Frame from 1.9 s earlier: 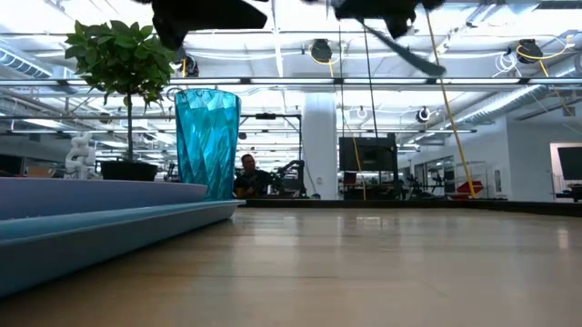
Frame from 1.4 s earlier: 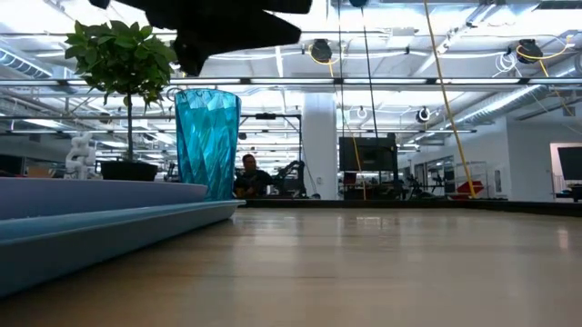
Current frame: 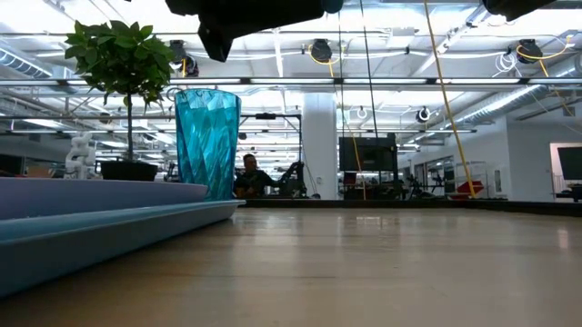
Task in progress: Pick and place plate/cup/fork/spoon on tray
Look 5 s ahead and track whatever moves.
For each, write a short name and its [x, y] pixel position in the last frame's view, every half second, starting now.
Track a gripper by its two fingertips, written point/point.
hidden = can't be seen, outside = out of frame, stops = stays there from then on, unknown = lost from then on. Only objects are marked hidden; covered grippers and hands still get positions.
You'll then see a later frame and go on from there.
teal plastic spoon: [332, 4] [317, 4] [289, 3] [280, 9] [285, 25] hidden hidden hidden hidden [336, 6] [316, 9]
robot's left gripper: [324, 5]/outside outside outside outside [322, 20]/[322, 20] [323, 0]/outside outside outside outside outside outside

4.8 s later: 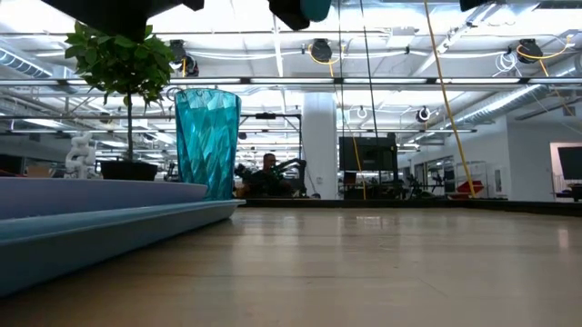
teal plastic spoon: [315, 7] [317, 11] [314, 12] [314, 15] [335, 38] [339, 34] [388, 14] [390, 6] [378, 3] [366, 6] [359, 18]

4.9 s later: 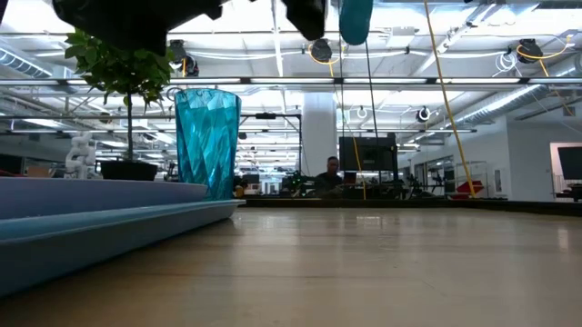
teal plastic spoon: [356, 18] [384, 15] [378, 18] [370, 17] [334, 4] [135, 4] hidden hidden hidden hidden hidden

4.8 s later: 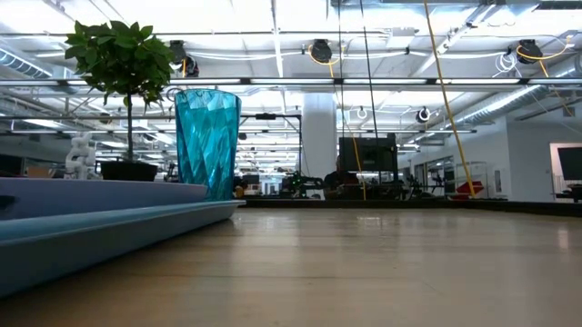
robot's left gripper: outside outside outside outside outside outside outside outside outside [163, 0]/outside [214, 45]/[212, 46]

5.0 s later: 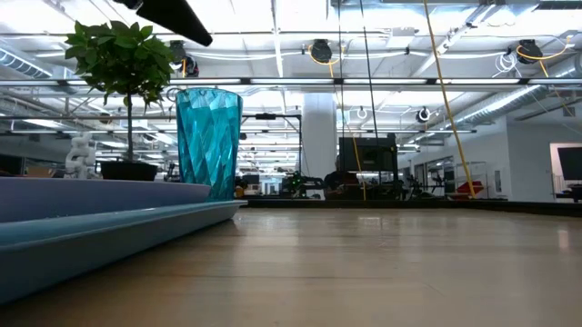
robot's left gripper: [214, 45]/[212, 46] [188, 32]/[183, 30] [165, 54]/[158, 50] [155, 81]/[147, 79] [153, 82]/[145, 80] [153, 81]/[145, 79] [153, 80]/[145, 77] [154, 75]/[146, 72] [153, 74]/[145, 71] [137, 65]/[128, 63] [137, 73]/[137, 73]
robot's right gripper: outside outside [448, 41]/[448, 41] [440, 57]/[440, 57] [440, 70]/[440, 70] [441, 94]/[441, 94] [451, 96]/[451, 96] [454, 90]/[454, 90] [458, 90]/[458, 90] [456, 73]/[456, 73] [456, 71]/[456, 71]

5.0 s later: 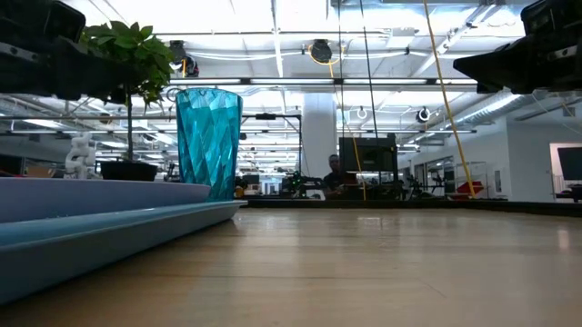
robot's left gripper: [137, 73]/[137, 73] [128, 52]/[127, 52] [121, 62]/[121, 62] stops

